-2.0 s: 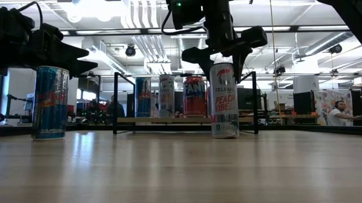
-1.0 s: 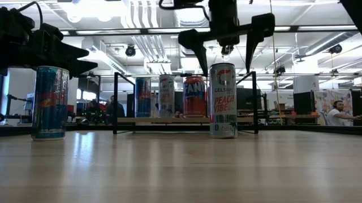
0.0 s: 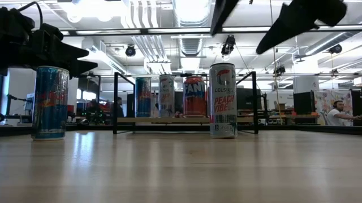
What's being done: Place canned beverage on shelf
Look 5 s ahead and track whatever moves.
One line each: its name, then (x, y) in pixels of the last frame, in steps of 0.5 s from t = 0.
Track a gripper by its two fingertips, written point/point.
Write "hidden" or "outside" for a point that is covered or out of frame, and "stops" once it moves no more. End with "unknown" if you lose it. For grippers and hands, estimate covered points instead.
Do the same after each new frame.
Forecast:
white Celsius Peach Vibe can: (223, 100) (223, 100) (223, 100) (223, 100) (223, 100) (222, 100) (220, 101) (218, 101) (205, 101) (181, 101) (166, 102)
robot's right gripper: (214, 34)/(257, 52) (202, 65)/(244, 75) (203, 91)/(241, 98) (197, 92)/(233, 98) (208, 104)/(245, 112) (202, 102)/(237, 107) (202, 104)/(236, 109) (209, 107)/(232, 110) (196, 106)/(218, 108) (166, 106)/(187, 107) (153, 104)/(173, 106)

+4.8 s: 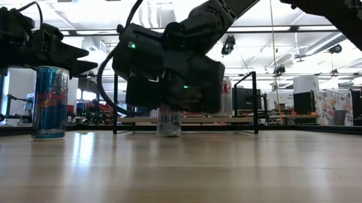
white Celsius Peach Vibe can: (169, 101) (162, 102) (162, 98) (161, 82) (160, 79) (161, 82) (163, 90) (164, 90) stops
robot's right gripper: (158, 105)/(179, 107) (148, 106)/(168, 108) (150, 98)/(171, 101) (151, 77)/(171, 81) (149, 81)/(167, 84) (152, 84)/(170, 87) (154, 90)/(171, 94) (158, 91)/(174, 94) stops

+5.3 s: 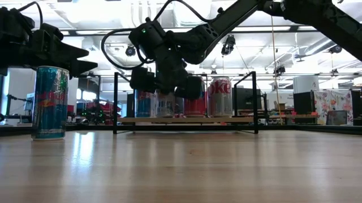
robot's right gripper: (156, 90)/(175, 94) (157, 86)/(176, 89) (158, 80)/(179, 83) (148, 68)/(174, 71) (166, 38)/(185, 43) (224, 47)/(235, 51) (269, 50)/(276, 58) (276, 75)/(282, 86) (231, 87)/(238, 98) (226, 61)/(226, 73) (234, 66)/(236, 78)

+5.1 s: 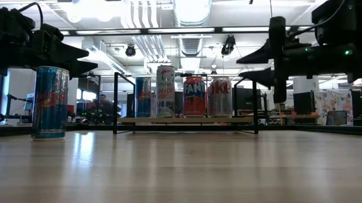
robot's left gripper: (97, 66)/(90, 55) (97, 66)/(90, 55) (97, 66)/(90, 55) (97, 66)/(90, 55) (97, 66)/(90, 55) (97, 66)/(90, 55) (96, 68)/(95, 59) (94, 48)/(93, 37) (96, 63)/(100, 48) (103, 64)/(112, 48) (97, 63)/(115, 53)
robot's right gripper: (236, 64)/(238, 75) (253, 17)/(248, 26) (266, 32)/(262, 41) (278, 32)/(273, 41) (280, 40)/(275, 49) stops

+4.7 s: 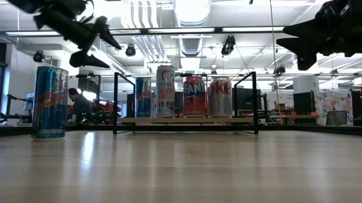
robot's left gripper: (110, 66)/(121, 50) (93, 59)/(111, 53) (99, 63)/(118, 60) (110, 61)/(130, 57) (112, 61)/(132, 57) (116, 59)/(137, 55) (123, 71)/(144, 67) (132, 71)/(152, 65) (134, 79)/(154, 74) (133, 81)/(152, 77) (135, 85)/(153, 82)

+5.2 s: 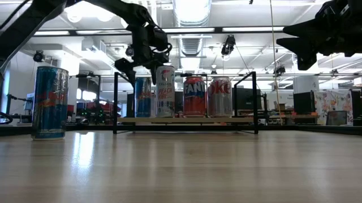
robot's left gripper: (136, 88)/(153, 85) (135, 88)/(148, 87) (137, 87)/(148, 86) (137, 86)/(147, 84) (138, 86)/(147, 85) (137, 87)/(147, 86) (137, 89)/(146, 88) (136, 89)/(147, 88) (135, 89)/(147, 88) (132, 83)/(149, 80) (111, 69)/(132, 68)

